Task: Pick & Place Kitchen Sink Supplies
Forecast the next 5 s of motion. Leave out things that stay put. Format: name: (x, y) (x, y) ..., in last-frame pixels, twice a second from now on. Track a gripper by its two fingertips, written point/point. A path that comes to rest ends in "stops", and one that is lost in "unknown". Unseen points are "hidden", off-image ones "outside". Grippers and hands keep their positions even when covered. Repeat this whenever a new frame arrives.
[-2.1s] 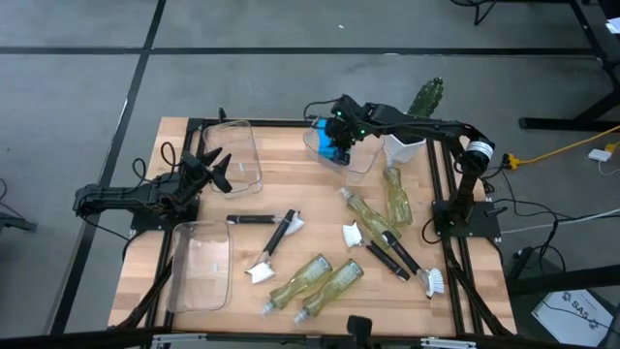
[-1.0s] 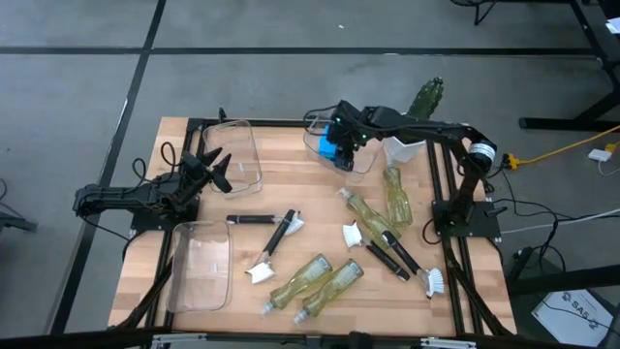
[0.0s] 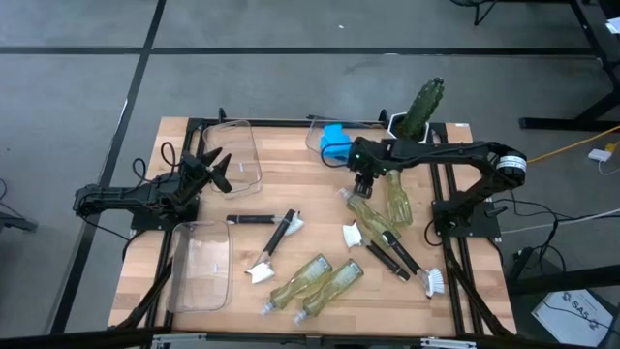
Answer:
clear plastic container: (232, 158) (232, 158) (232, 158) (232, 158) (232, 158) (232, 158) (232, 158) (232, 158) (232, 159) (240, 161) (259, 162)
robot's left gripper: (223, 148)/(231, 154) (223, 148)/(231, 154) (223, 148)/(231, 154) (223, 148)/(231, 154) (223, 148)/(231, 154) (223, 148)/(231, 154) (219, 141)/(225, 147) (239, 149)/(246, 157) (247, 159)/(256, 164) (260, 173)/(268, 177) (286, 165)/(293, 170)
robot's right gripper: (356, 179)/(358, 171) (360, 157)/(363, 148) (340, 157)/(343, 149) (311, 173)/(312, 163) (307, 176)/(307, 167) (312, 181)/(312, 172) (313, 187)/(313, 178) (314, 188)/(314, 179) (315, 193)/(315, 184) stops

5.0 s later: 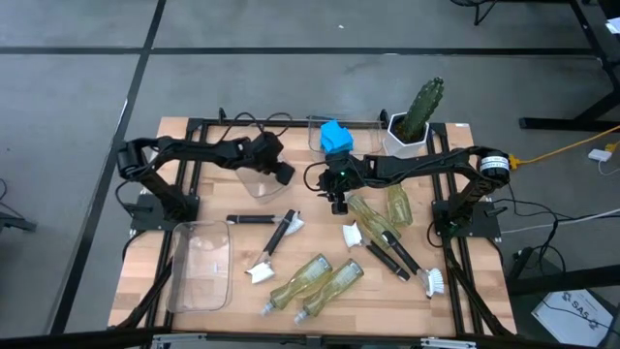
robot's left gripper: (286, 165)/(293, 170) (303, 148)/(306, 155) (284, 165)/(284, 176) (260, 186)/(258, 199) (257, 193)/(254, 205) (247, 186)/(246, 198) stops
robot's right gripper: (317, 194)/(317, 185) (317, 194)/(317, 185) (317, 194)/(317, 185) (318, 191)/(318, 182) (314, 189)/(314, 180) (314, 189)/(314, 180) (314, 189)/(314, 179) (314, 189)/(314, 179) (313, 196)/(312, 186) (316, 226)/(311, 216) (321, 240)/(312, 224)

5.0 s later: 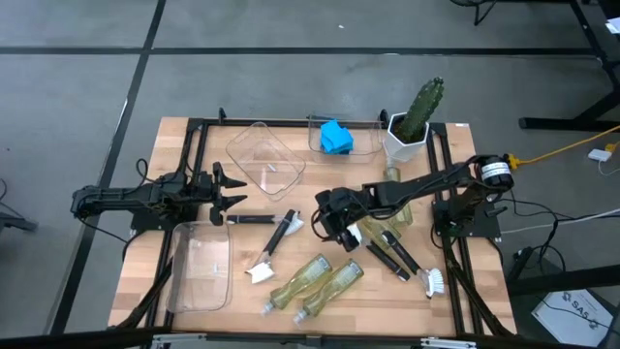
yellow soap bottle: (370, 218) (370, 218) (370, 218) (370, 218) (370, 218) (371, 215) (365, 206) (345, 187) (312, 162) (292, 135) (280, 136)
black-handled dish brush: (414, 265) (414, 265) (414, 265) (414, 265) (414, 265) (417, 262) (415, 250) (401, 233) stops
robot's right gripper: (321, 240)/(312, 224) (301, 251)/(291, 235) (305, 229)/(300, 212) (330, 208)/(330, 191) (341, 196)/(348, 182) (341, 196)/(347, 185) (339, 191)/(341, 188) (314, 170)/(315, 167) (303, 139)/(304, 136) (283, 112)/(284, 109) (257, 115)/(258, 111)

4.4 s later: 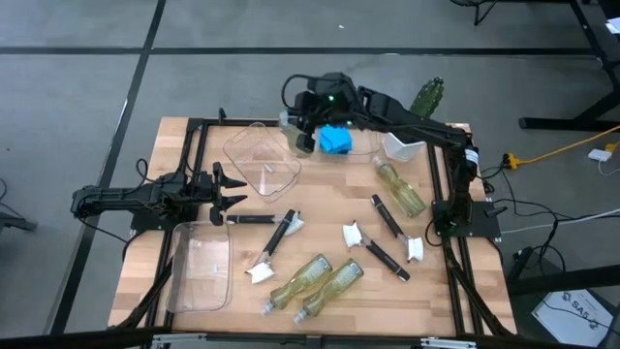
clear plastic container: (344, 139) (344, 139) (344, 139) (344, 139) (344, 139) (344, 139) (344, 139) (344, 139) (344, 139) (342, 139) (326, 138)
blue sponges: (335, 137) (335, 137) (335, 137) (335, 137) (335, 137) (335, 137) (335, 137) (335, 137) (335, 137) (334, 137) (319, 137)
yellow soap bottle: (294, 135) (282, 135) (270, 136) (261, 137) stops
robot's right gripper: (288, 116)/(289, 112) (262, 114)/(262, 110) (254, 114)/(255, 110) (254, 117)/(256, 111) (255, 124)/(257, 116) (257, 126)/(261, 110) (278, 128)/(282, 110) (322, 149)/(328, 134) (351, 154)/(360, 140) (373, 169)/(385, 157) (353, 162)/(364, 148)

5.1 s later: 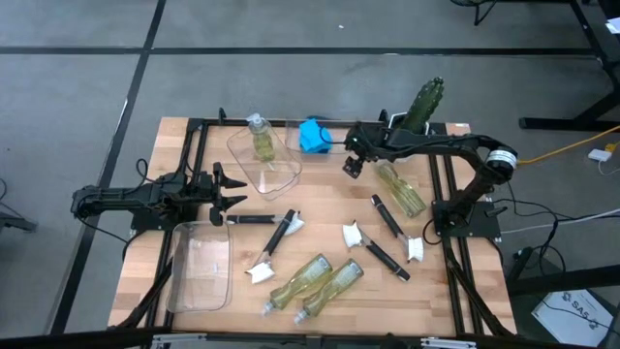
yellow soap bottle: (400, 187) (400, 188) (400, 189) (400, 191) (400, 191) (401, 192) (395, 191) (381, 189) (367, 186) (340, 185) (301, 178)
robot's right gripper: (349, 160)/(358, 146) (369, 165)/(381, 153) (373, 168)/(385, 156) (369, 172)/(377, 159) (367, 174)/(369, 162) (370, 176)/(374, 165) (370, 177)/(373, 171) (350, 178)/(352, 173) (331, 175)/(332, 170) (309, 167)/(309, 162) (296, 155)/(295, 150)

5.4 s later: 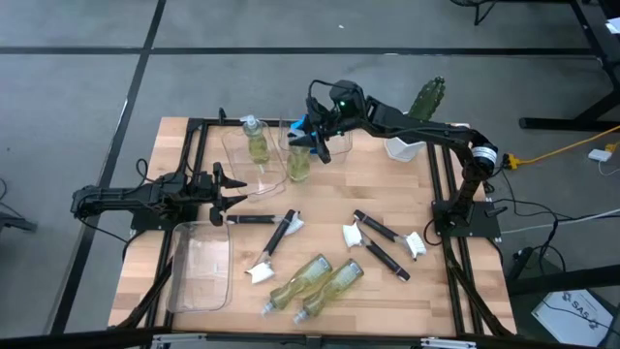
yellow soap bottle: (298, 157) (282, 146) (275, 157) (271, 164) stops
robot's right gripper: (290, 141)/(289, 135) (277, 133)/(277, 126) (260, 142)/(260, 135) (261, 152)/(261, 145) (261, 156)/(260, 146) (265, 152)/(265, 133) (293, 160)/(294, 143) (327, 169)/(328, 151) (359, 175)/(362, 159) (370, 215)/(373, 201) (377, 237)/(382, 223)

